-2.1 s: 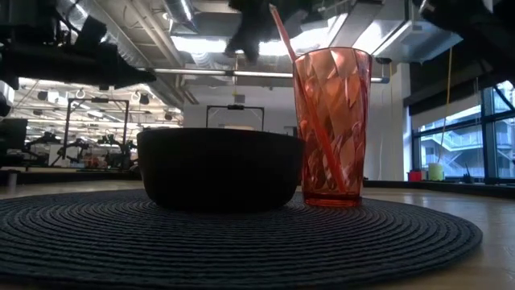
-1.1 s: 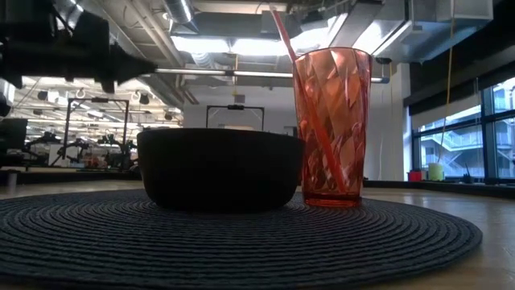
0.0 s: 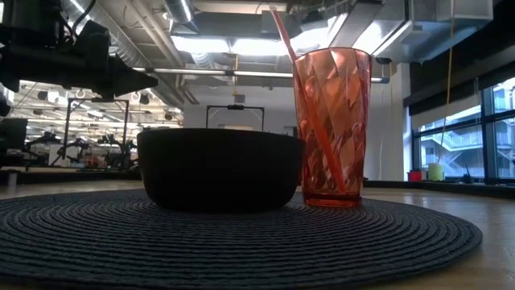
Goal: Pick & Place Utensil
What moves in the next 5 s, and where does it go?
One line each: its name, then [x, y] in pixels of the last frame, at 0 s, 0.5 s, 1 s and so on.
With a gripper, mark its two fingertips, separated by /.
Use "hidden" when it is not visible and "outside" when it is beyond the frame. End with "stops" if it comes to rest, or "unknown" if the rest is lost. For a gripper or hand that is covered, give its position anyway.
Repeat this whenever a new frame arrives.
metal spoon with orange handle: hidden [459, 18] [456, 18] [445, 22] [442, 22] [436, 22] [428, 22] [369, 6] hidden [227, 11] [175, 45]
robot's left gripper: [156, 82]/[156, 82] [156, 85]/[156, 85] [156, 87]/[156, 87] [154, 86]/[154, 86] [152, 68]/[152, 68] [151, 67]/[151, 67] [151, 77]/[151, 77] stops

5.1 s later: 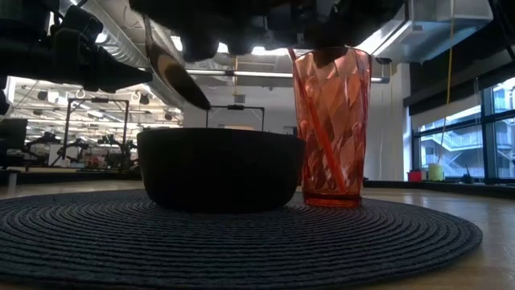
metal spoon with orange handle: [163, 53] [146, 61] [155, 59] [169, 64] [183, 72] [157, 86] [166, 101] [170, 108] [177, 118] [197, 133] [204, 149]
black bowl: [220, 168] [224, 168] [253, 170] [258, 170] stops
translucent orange cup: [332, 125] [332, 126] [369, 127] [371, 129] [366, 130] stops
orange straw: [308, 102] [311, 104] [355, 108] [357, 111] [348, 114] stops
round dark woven placemat: [219, 237] [223, 236] [273, 230] [282, 229] stops
robot's right gripper: outside [116, 4]/[116, 5] outside outside [163, 42]/[164, 42] [162, 77]/[163, 77] [171, 94]/[171, 93] [179, 105]/[180, 105] [188, 115]/[188, 114] [184, 112]/[186, 110] [184, 112]/[190, 109]

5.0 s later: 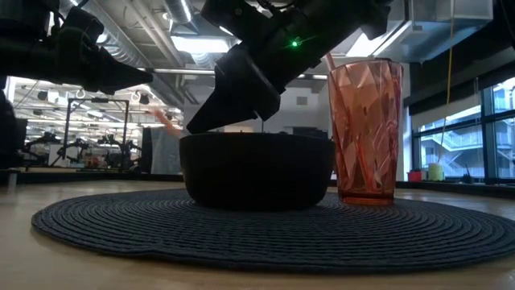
metal spoon with orange handle: [204, 149] [233, 155] stops
robot's left gripper: [152, 78]/[151, 78] [151, 81]/[151, 81] [150, 83]/[150, 83] [146, 56]/[146, 56] [146, 48]/[146, 48] [146, 45]/[145, 45] [147, 48]/[146, 48] [148, 67]/[148, 67] [147, 89]/[147, 89] [138, 43]/[138, 43] [137, 62]/[136, 62]
robot's right gripper: [184, 112]/[190, 109] outside outside outside outside [431, 4]/[431, 4] [416, 31]/[416, 31] [413, 54]/[413, 54] [428, 42]/[428, 42] [428, 38]/[428, 38] [428, 43]/[428, 43]

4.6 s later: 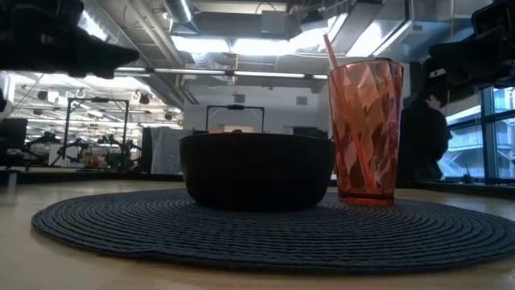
robot's left gripper: [138, 51]/[138, 51] [139, 66]/[138, 66] [141, 71]/[141, 71] stops

